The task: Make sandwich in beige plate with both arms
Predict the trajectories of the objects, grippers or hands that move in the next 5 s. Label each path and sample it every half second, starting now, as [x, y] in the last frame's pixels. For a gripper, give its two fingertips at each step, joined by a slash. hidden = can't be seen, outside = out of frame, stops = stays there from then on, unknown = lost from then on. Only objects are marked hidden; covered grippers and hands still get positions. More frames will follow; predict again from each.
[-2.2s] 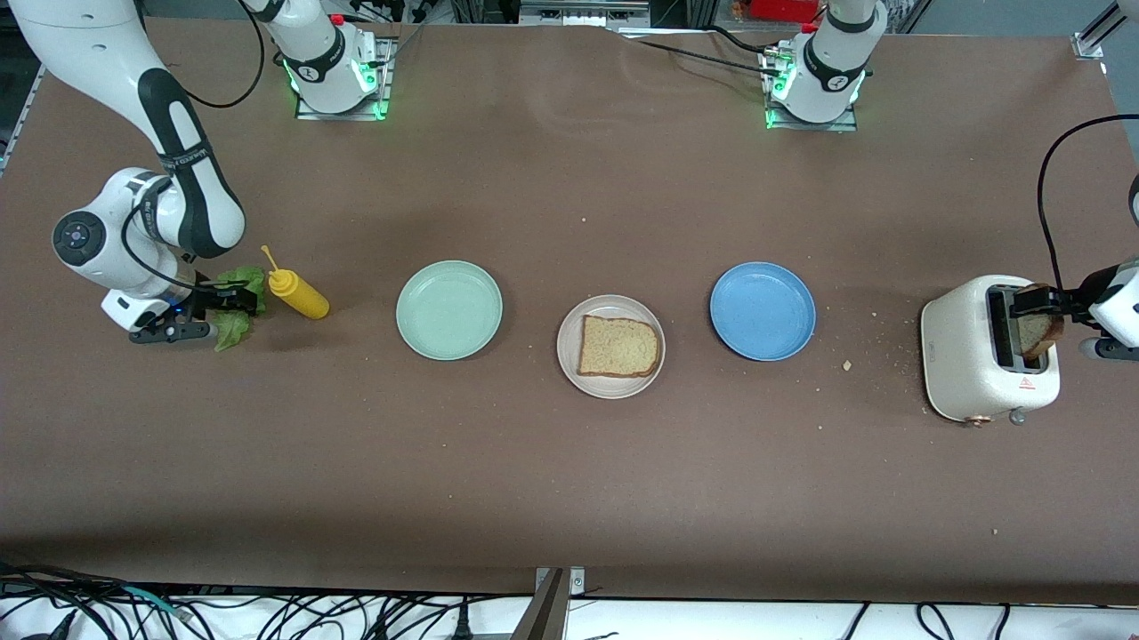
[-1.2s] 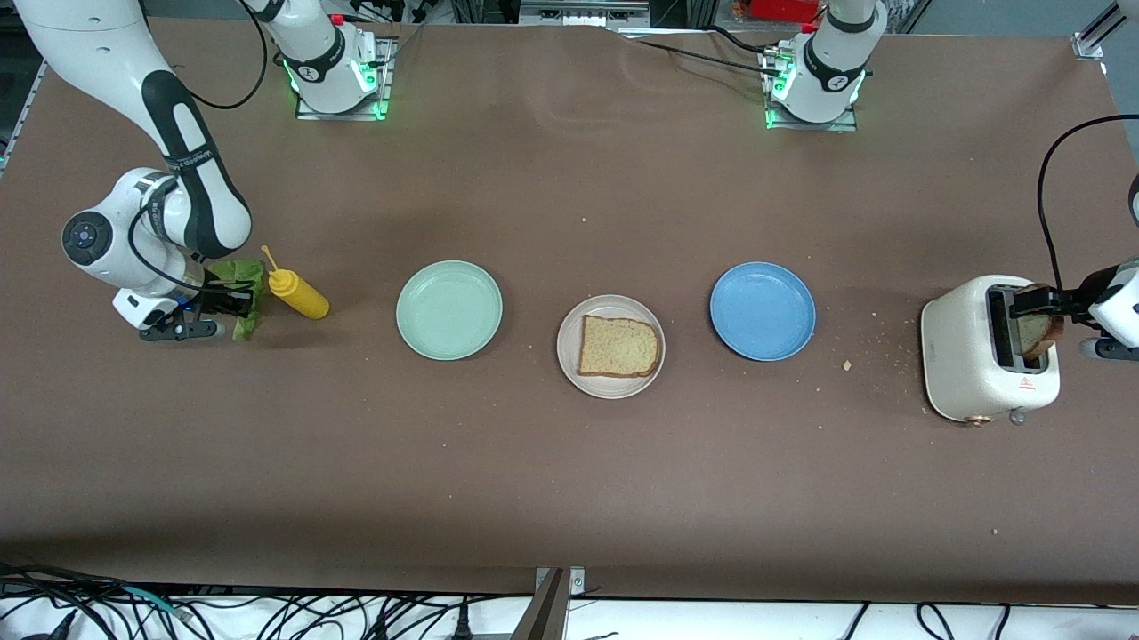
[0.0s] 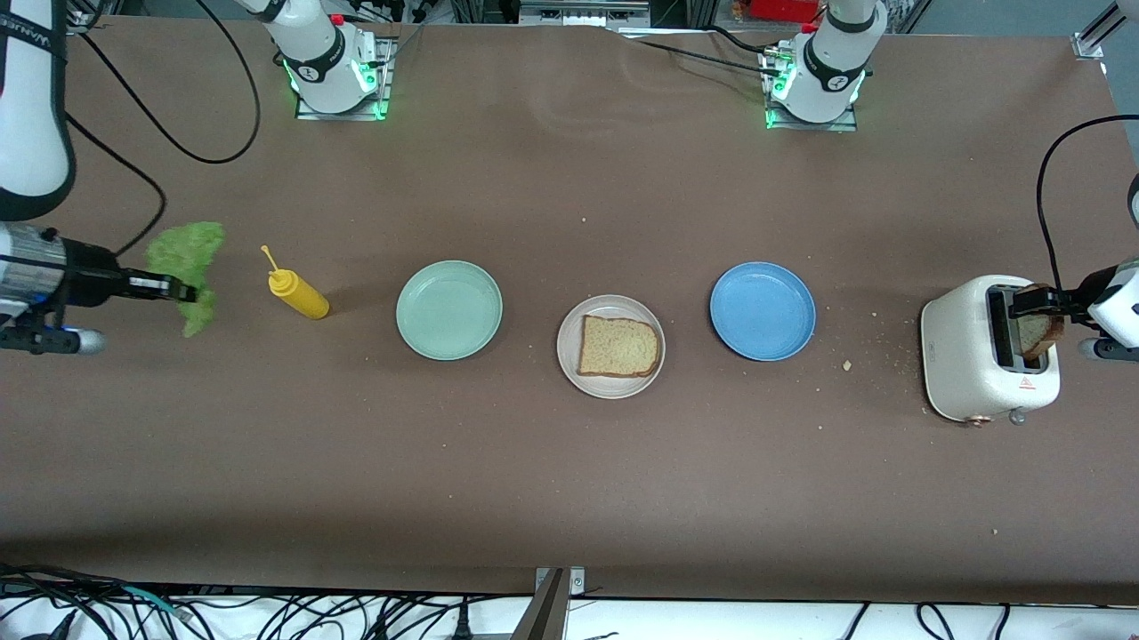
green lettuce leaf: [187, 270] [334, 292] [481, 314] [600, 332] [616, 335] stops
slice of bread: [1034, 325] [1034, 325] [1034, 325] [1034, 325] [1034, 325] [1034, 325] [1034, 325] [1034, 325] [1034, 324] [1053, 312] [988, 305]
robot's left gripper: [1013, 312]/[1071, 316] [1011, 312]/[1067, 316] [1010, 312]/[1067, 316] [1011, 313]/[1068, 317] [1011, 313]/[1068, 317] [1011, 313]/[1068, 317] [1011, 313]/[1068, 317] [1008, 312]/[1064, 317] [1017, 313]/[1043, 318] [1056, 304]/[1062, 305] [1048, 282]/[1054, 284]
robot's right gripper: [191, 294]/[192, 294] [345, 318]/[347, 319] [478, 347]/[479, 348] [579, 355]/[579, 357] [600, 355]/[601, 357] [602, 350]/[603, 363] [562, 333]/[571, 378] [432, 305]/[462, 351] [259, 311]/[312, 339] [207, 314]/[267, 330] [207, 314]/[267, 329]

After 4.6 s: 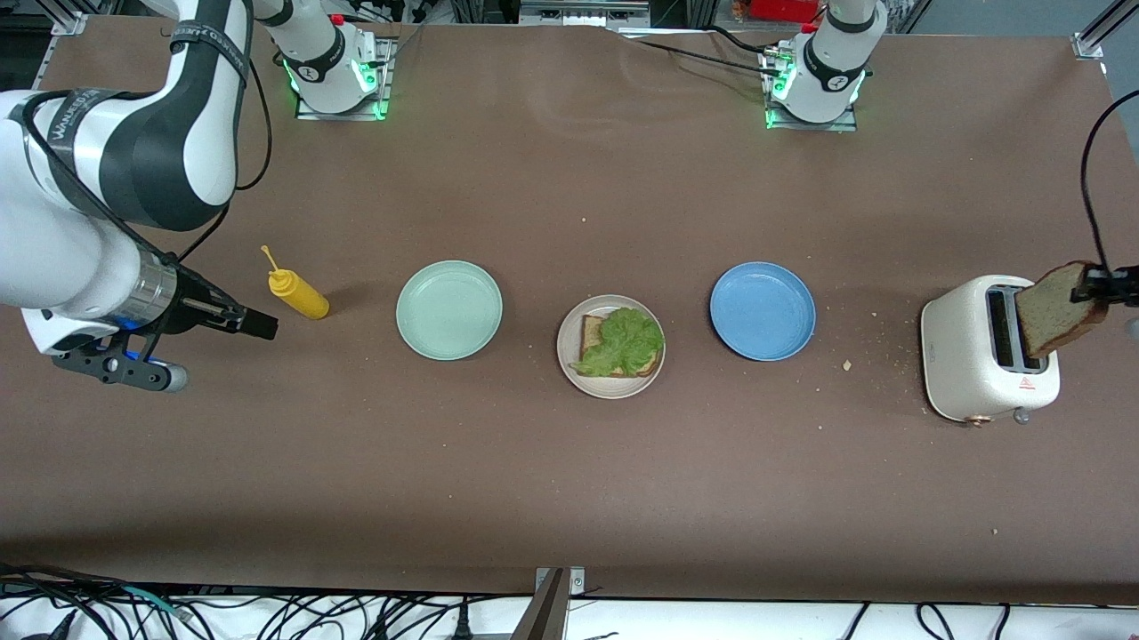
slice of bread: [1061, 308] [960, 305] [823, 300] [696, 300] [646, 314] [614, 322] stops
robot's left gripper: [1076, 294]/[1083, 296] [1000, 287]/[1005, 290] [809, 302]/[811, 304] [708, 296]/[710, 297] [640, 317]/[643, 318] [623, 316]/[626, 318] [625, 315]/[628, 316] [624, 318]/[645, 324] [658, 343]/[687, 350] [768, 374]/[805, 380] [849, 374]/[894, 379]
robot's right gripper: [208, 314]/[268, 329] [202, 314]/[262, 330] [183, 321]/[242, 335] [119, 308]/[184, 317] [93, 292]/[160, 298] [104, 294]/[170, 299] stops

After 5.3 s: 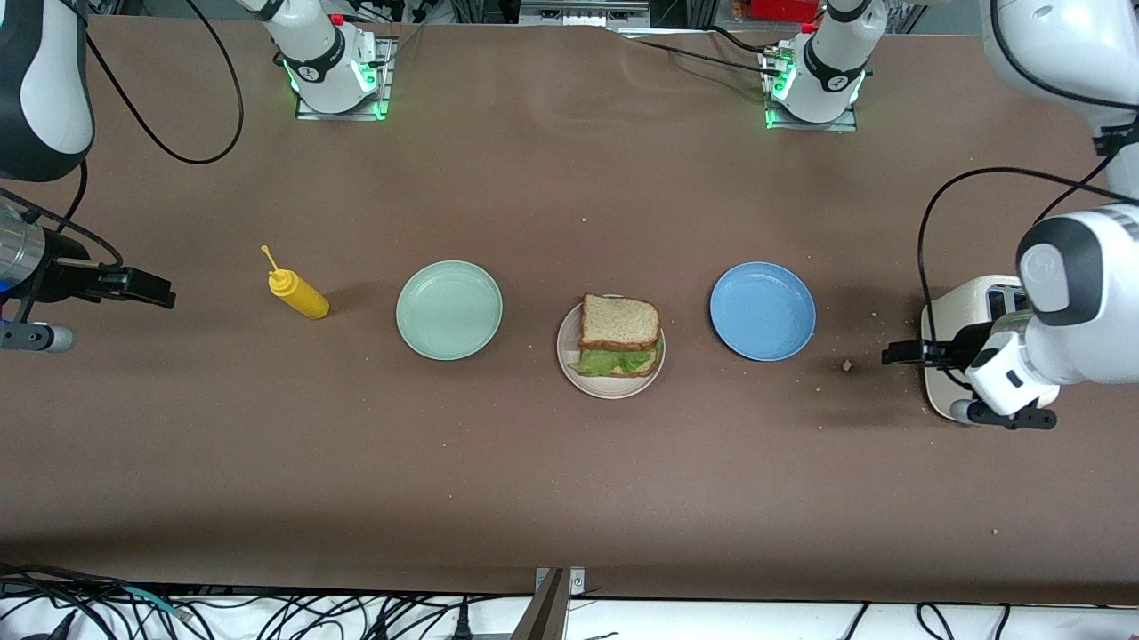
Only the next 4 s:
robot's left gripper: [884, 357]/[934, 363] [943, 315]/[1004, 323] [964, 299]/[1032, 300] [963, 253]/[1037, 257] [993, 206]/[1069, 209] [985, 206]/[1060, 205] [966, 203]/[1042, 205] stops

